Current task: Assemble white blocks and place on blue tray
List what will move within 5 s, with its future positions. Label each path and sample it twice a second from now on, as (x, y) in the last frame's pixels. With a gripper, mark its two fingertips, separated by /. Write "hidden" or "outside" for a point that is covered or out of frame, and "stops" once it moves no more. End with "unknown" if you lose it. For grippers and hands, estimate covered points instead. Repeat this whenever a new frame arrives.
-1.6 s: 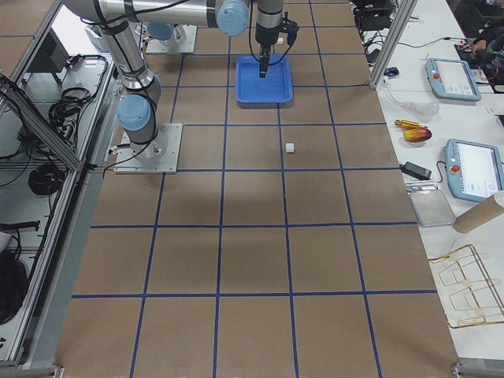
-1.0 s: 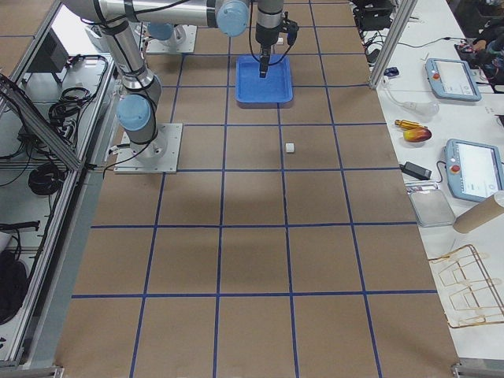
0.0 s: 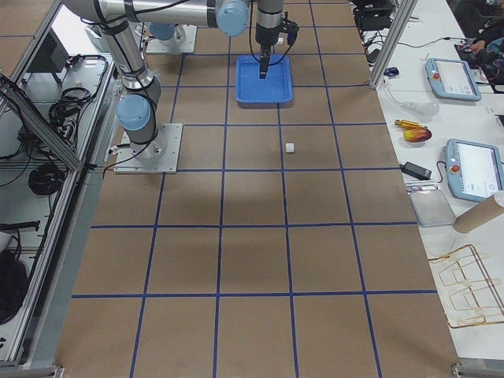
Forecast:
robot's left gripper: outside (291, 8)/(292, 17) (288, 20)/(288, 29) (281, 29)/(280, 38) (281, 33)/(280, 42) (280, 35)/(280, 44) (280, 36)/(279, 44) (280, 37)/(280, 45) (280, 40)/(280, 44) (283, 37)/(283, 40) (284, 41)/(284, 45)
robot's right gripper: (264, 63)/(262, 78) (265, 63)/(263, 79) (267, 68)/(267, 84) (278, 78)/(286, 97) (283, 100)/(301, 115) (287, 121)/(307, 130) (291, 136)/(312, 142) (288, 144)/(310, 147) (288, 144)/(309, 147) (287, 148)/(307, 148) (284, 149)/(304, 149)

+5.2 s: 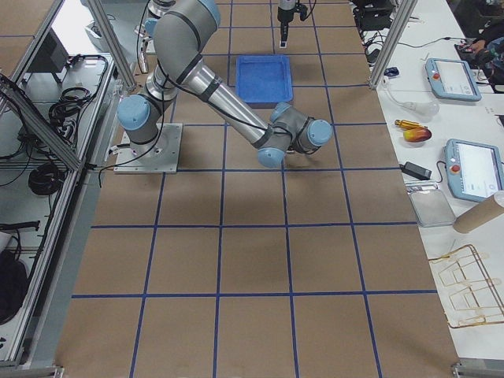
white block: (283, 44) (276, 56) (269, 68) (264, 77) hidden hidden hidden hidden hidden hidden hidden
robot's left gripper: (280, 48)/(281, 52) (264, 68)/(264, 72) (260, 75)/(261, 79) (264, 75)/(265, 79) (263, 76)/(264, 80) (265, 71)/(266, 80) (269, 60)/(271, 68) (267, 64)/(269, 68) (267, 68)/(267, 69) (266, 70)/(266, 71) (264, 72)/(264, 72)
robot's right gripper: (284, 149)/(303, 150) (285, 150)/(299, 150) (289, 149)/(296, 150) (291, 145)/(298, 145) (292, 126)/(300, 126) (289, 100)/(297, 100) (281, 88)/(288, 89) (271, 86)/(278, 87) (264, 87)/(271, 88) stops

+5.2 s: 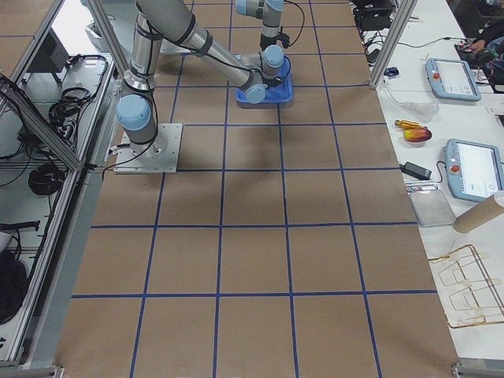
robot's left gripper: (264, 72)/(264, 72) (264, 73)/(264, 73) (264, 73)/(264, 73) (264, 74)/(264, 74) (263, 75)/(263, 75) (265, 74)/(265, 74) (281, 49)/(281, 50) (289, 8)/(289, 10) outside outside outside
robot's right gripper: (261, 87)/(267, 88) (260, 87)/(267, 87) (258, 85)/(269, 87) (259, 81)/(276, 85) (263, 72)/(279, 84) (272, 63)/(282, 80) (277, 59)/(279, 77) (271, 57)/(268, 73) (266, 58)/(262, 74) (264, 57)/(259, 72) (264, 56)/(259, 71)

